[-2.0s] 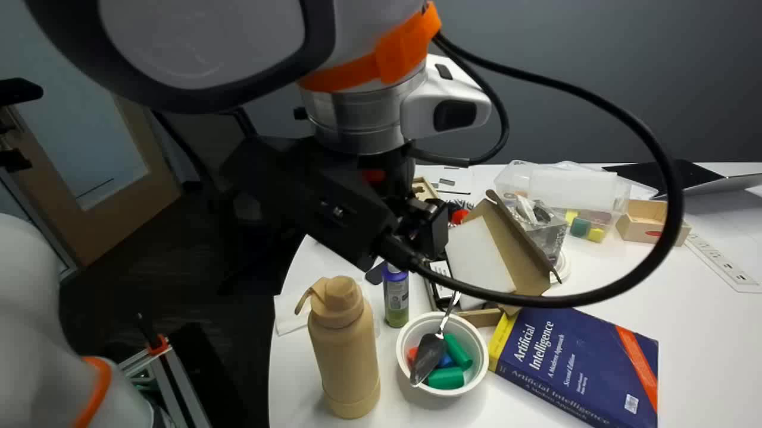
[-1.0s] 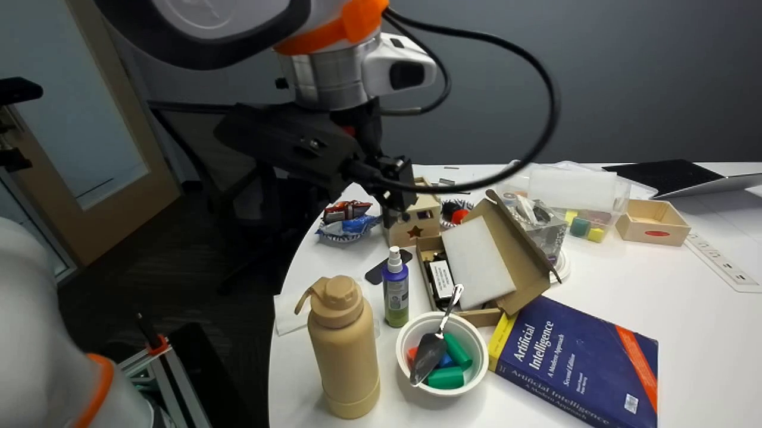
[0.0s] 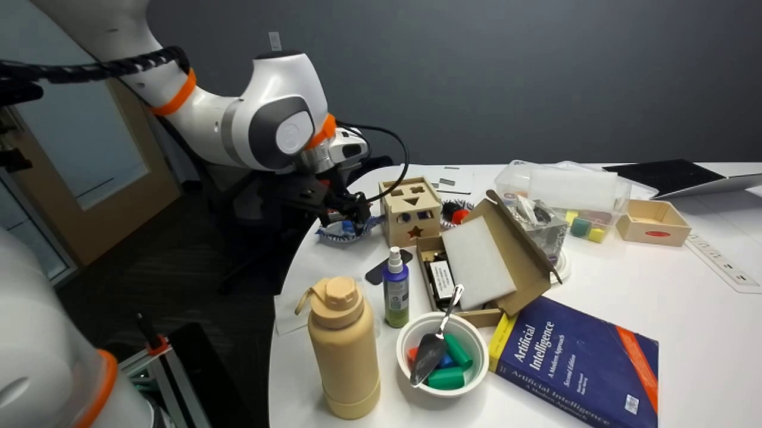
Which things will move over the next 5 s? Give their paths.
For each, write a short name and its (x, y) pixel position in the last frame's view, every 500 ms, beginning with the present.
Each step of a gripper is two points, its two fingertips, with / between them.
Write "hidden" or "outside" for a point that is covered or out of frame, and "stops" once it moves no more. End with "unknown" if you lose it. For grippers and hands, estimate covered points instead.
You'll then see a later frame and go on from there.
gripper: (359, 233)/(328, 225) (359, 243)/(348, 239) (363, 243)/(363, 243) (375, 244)/(375, 244) (388, 248)/(388, 248) (393, 257)/(393, 256) (391, 259)/(391, 259) (393, 259)/(393, 259) (397, 240)/(396, 240) (399, 225)/(396, 225) (369, 231)/(347, 233)

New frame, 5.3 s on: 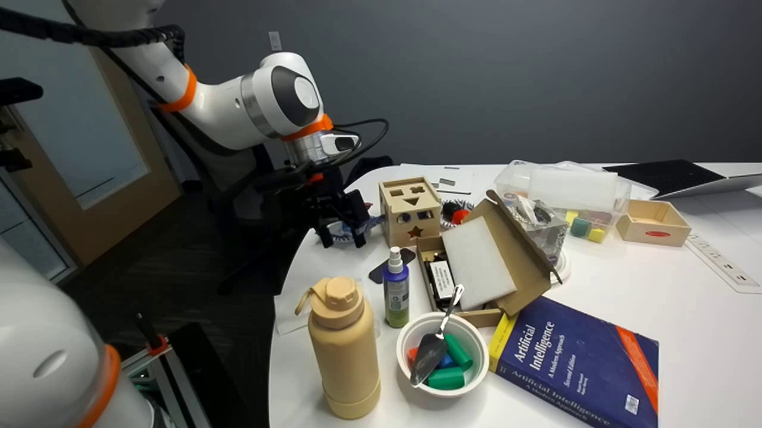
gripper: (361, 244)/(331, 245) (370, 276)/(341, 271) (379, 303)/(352, 290) (383, 321)/(355, 300) (378, 328)/(349, 304) (375, 325)/(346, 300) (376, 321)/(347, 297) (378, 316)/(348, 293) (380, 312)/(349, 291) (383, 320)/(352, 299) (389, 326)/(357, 306)

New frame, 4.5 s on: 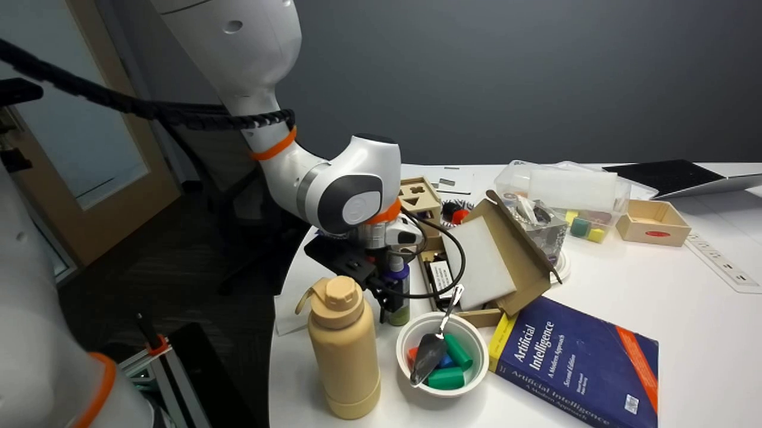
small clear plastic cap: (374, 327) (374, 327) (376, 328) (377, 329) (378, 322) (380, 307) (387, 274) (395, 241) (401, 221) (405, 228) (407, 234)
gripper: (383, 319)/(351, 299) (389, 325)/(357, 305) (388, 327)/(362, 311) (383, 327)/(374, 322) (384, 326)/(376, 321) (385, 305)/(376, 301) (388, 266)/(378, 263) (399, 235)/(389, 233) (412, 215)/(402, 214) (415, 224)/(406, 222) (415, 231)/(406, 229)

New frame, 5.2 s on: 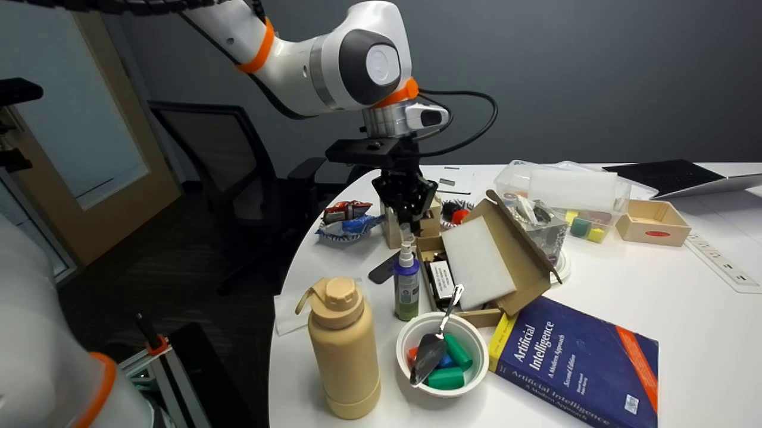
small clear plastic cap: (407, 235) (406, 236) (406, 237) (405, 238) (402, 243) (400, 248) stops
gripper: (416, 231)/(406, 228) (416, 232)/(406, 230) (415, 234)/(406, 232) (415, 235)/(405, 233) (412, 236)/(403, 233) (408, 247)/(399, 244) (415, 250)/(392, 239) (424, 237)/(392, 223) (461, 212)/(429, 200) (483, 239)/(452, 229) (483, 274)/(454, 258)

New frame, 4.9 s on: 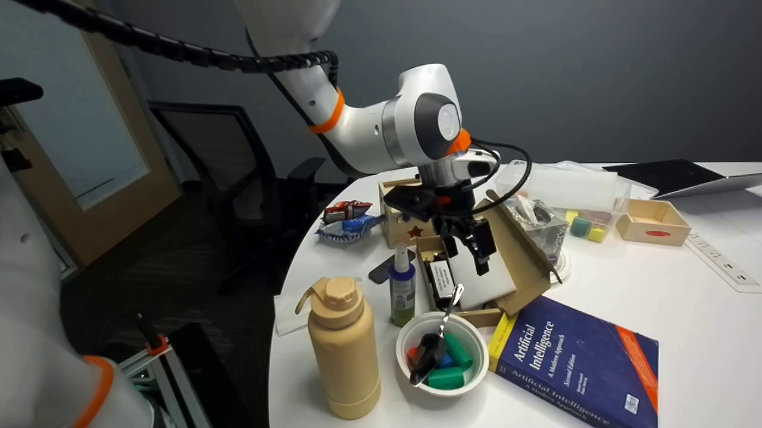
gripper: (483, 272)/(454, 257) (488, 289)/(458, 267) (482, 305)/(451, 276) (473, 306)/(443, 274) (460, 314)/(428, 281) (449, 318)/(416, 284) (445, 308)/(414, 274) (450, 302)/(420, 269) (451, 300)/(423, 267) (458, 299)/(429, 266) (466, 297)/(436, 263)

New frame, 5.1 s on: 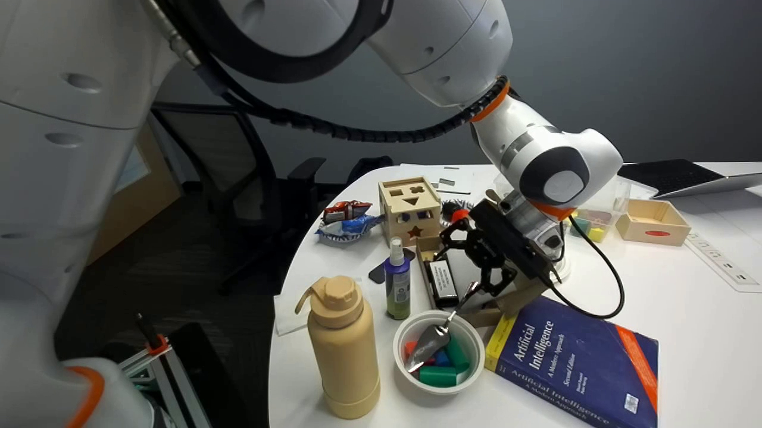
metal spoon: (439, 332) (439, 332) (439, 333) (440, 333) (441, 333) (441, 333) (440, 332) (438, 331) (436, 329) (441, 314) (446, 297)
gripper: (466, 297)/(437, 263) (467, 299)/(438, 265) (463, 303)/(435, 268) (468, 303)/(440, 268) (471, 304)/(444, 268) (472, 309)/(445, 273) (466, 307)/(445, 278) (467, 302)/(449, 277) (463, 296)/(454, 284) (457, 298)/(455, 295) (464, 289)/(463, 288)

